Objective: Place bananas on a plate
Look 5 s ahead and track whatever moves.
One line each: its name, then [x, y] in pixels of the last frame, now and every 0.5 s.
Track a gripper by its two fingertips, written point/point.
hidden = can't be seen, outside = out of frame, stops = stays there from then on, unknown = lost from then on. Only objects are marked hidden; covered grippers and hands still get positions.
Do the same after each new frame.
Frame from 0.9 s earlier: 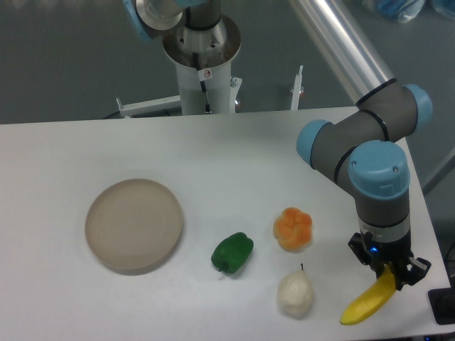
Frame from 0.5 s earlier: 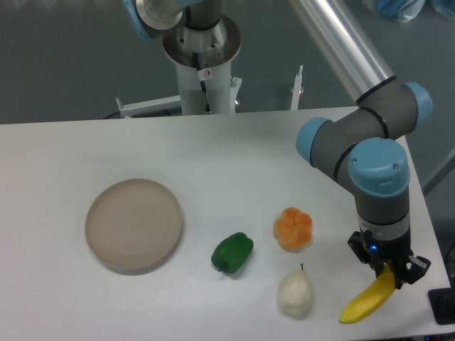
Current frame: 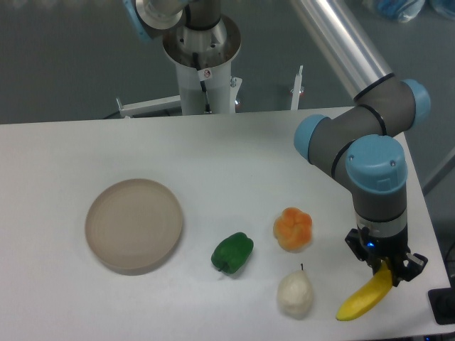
yellow banana: [375, 283] [350, 264] [302, 241] [209, 222] [158, 223] [145, 226] [141, 223] [142, 224] stops
black two-finger gripper: [375, 271]/[396, 282] [351, 250]/[371, 262] [303, 226]/[321, 237] [208, 209]/[226, 218] [155, 212]/[173, 219] [143, 216]/[160, 223] [139, 214]/[156, 221] [139, 216]/[156, 223] [138, 218]/[158, 225] [136, 219]/[160, 227] [140, 219]/[181, 229]

